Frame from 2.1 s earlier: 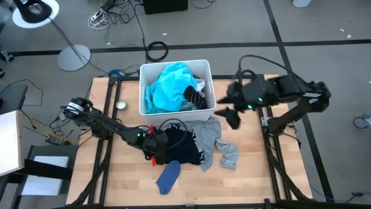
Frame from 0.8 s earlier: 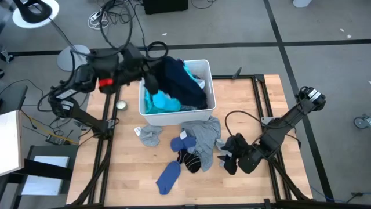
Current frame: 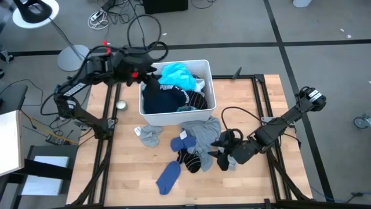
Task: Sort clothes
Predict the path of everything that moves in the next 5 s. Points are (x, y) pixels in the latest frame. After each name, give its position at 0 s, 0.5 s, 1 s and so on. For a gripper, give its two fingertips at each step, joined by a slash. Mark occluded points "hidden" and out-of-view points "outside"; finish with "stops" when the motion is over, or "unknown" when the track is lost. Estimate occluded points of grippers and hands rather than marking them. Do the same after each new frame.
black striped sock: (190, 160) (190, 160) (188, 160) (187, 159) (186, 151) (183, 112) (183, 76) (192, 80) (203, 91) stops
blue ankle sock: (169, 177) (169, 177) (168, 177) (168, 177) (168, 177) (168, 177) (168, 177) (167, 177) (166, 176) (165, 174) (167, 161)
robot's left gripper: (156, 69)/(161, 75) (149, 90)/(153, 98) (156, 127)/(158, 134) (155, 136)/(157, 144) (156, 143)/(157, 149) (162, 152)/(162, 160) (169, 158)/(169, 165) (173, 163)/(172, 170) (172, 161)/(172, 169) (170, 166)/(170, 166) (171, 156)/(171, 156)
robot's right gripper: (208, 153)/(211, 145) (199, 161)/(200, 152) (194, 167)/(194, 158) (189, 167)/(190, 161) (190, 157)/(190, 157) (187, 113)/(187, 112) (189, 73)/(189, 73) (190, 69)/(194, 64) (216, 78)/(220, 70) (236, 115)/(238, 108) (228, 140)/(231, 133)

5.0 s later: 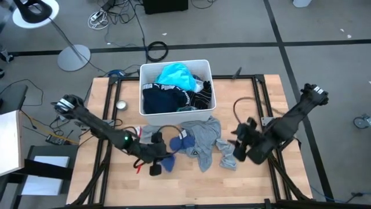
blue ankle sock: (167, 161) (172, 126) (171, 94) (168, 89) (168, 89) (168, 90) stops
long grey sock: (228, 154) (228, 154) (227, 154) (225, 153) (224, 152) (224, 145) (223, 134) (224, 130) (220, 121) (208, 93) (199, 73)
robot's left gripper: (171, 156)/(171, 156) (175, 118)/(175, 118) (169, 78)/(170, 80) (164, 74)/(168, 80) (149, 87)/(153, 93) (143, 111)/(146, 116) (148, 119)/(150, 124) (139, 116)/(140, 121) (145, 130)/(147, 134) (146, 134)/(148, 137) (146, 134)/(148, 138)
robot's right gripper: (228, 140)/(231, 133) (219, 151)/(223, 144) (224, 161)/(228, 156) (230, 169)/(233, 165) (225, 166)/(225, 166) (238, 152)/(238, 152) (237, 134)/(237, 134) (233, 125)/(233, 125) (230, 123)/(230, 123) (214, 73)/(214, 73) (200, 55)/(203, 53)

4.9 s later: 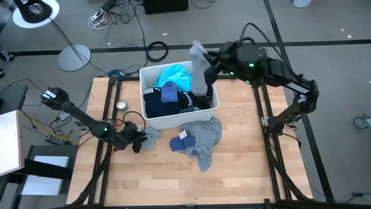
long grey sock: (199, 68) (199, 93) stops
grey sock with white tag: (150, 138) (151, 140) (154, 147) (157, 127) (158, 91) (161, 90) (162, 95) stops
blue sock with white tag: (182, 142) (182, 142) (182, 142) (182, 142) (182, 142) (182, 142) (182, 142) (182, 142) (181, 138) (177, 116) (185, 81)
robot's left gripper: (146, 134)/(148, 138) (147, 138)/(148, 138) (153, 147)/(153, 148) (154, 127)/(154, 127) (147, 71)/(147, 71) (154, 67)/(158, 70) (144, 80)/(147, 85) (144, 108)/(146, 112) (145, 120)/(146, 125) (141, 116)/(143, 121) (141, 115)/(143, 120)
robot's right gripper: (204, 55)/(206, 53) (199, 60)/(206, 53) (233, 82)/(238, 76) (235, 113)/(239, 107) (216, 143)/(219, 137) (209, 146)/(213, 140) (193, 153)/(195, 146) (189, 143)/(191, 138) (190, 140)/(190, 140) (182, 119)/(182, 119) (184, 69)/(185, 69)

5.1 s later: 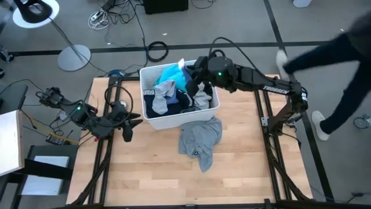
blue sock with white tag: (187, 74) (187, 81) (187, 81) (187, 81) (187, 81) (187, 81) (187, 81) hidden hidden hidden hidden
grey garment with logo: (201, 141) (201, 141) (201, 141) (200, 141) (195, 142) (191, 138) (187, 117) (183, 96) stops
robot's right gripper: (185, 70)/(186, 68) (201, 89)/(205, 82) (213, 130)/(217, 124) (205, 146)/(212, 139) (189, 150)/(198, 142) (190, 146)/(191, 145) (192, 114)/(193, 113) (193, 67)/(194, 65) (184, 65)/(186, 63) (170, 90)/(175, 82) (170, 105)/(177, 98)

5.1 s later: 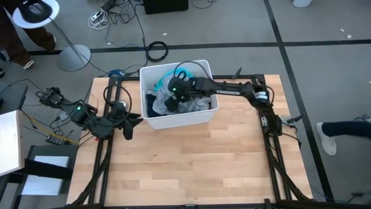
navy boxer shorts: (166, 103) (166, 103) (167, 99) (168, 94) stops
grey sock with white tag: (162, 99) (162, 99) (162, 95) (163, 91) stops
grey garment with logo: (180, 95) (179, 95) (180, 91) (182, 87) stops
robot's left gripper: (141, 115)/(143, 119) (140, 114)/(142, 118) (140, 123)/(143, 127) (145, 109)/(149, 112) (155, 120)/(157, 122) (154, 120)/(155, 123) (142, 116)/(142, 121) (136, 120)/(135, 125) (141, 122)/(141, 128) (142, 121)/(142, 127) (144, 122)/(144, 128)
robot's right gripper: (170, 102)/(177, 96) (173, 84)/(180, 79) (194, 77)/(199, 70) (215, 86)/(216, 79) (218, 101)/(218, 91) (220, 109)/(221, 99) (215, 125)/(218, 115) (214, 134)/(216, 126) stops

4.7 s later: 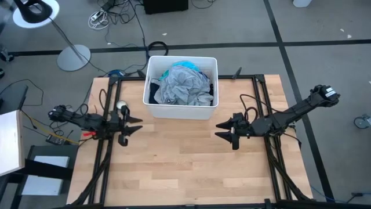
robot's right gripper: (215, 133)/(215, 126) (215, 133)/(215, 126) (215, 133)/(215, 126) (215, 132)/(215, 125) (214, 128)/(215, 121) (220, 130)/(219, 123) (224, 122)/(224, 115) (232, 130)/(231, 122) stops

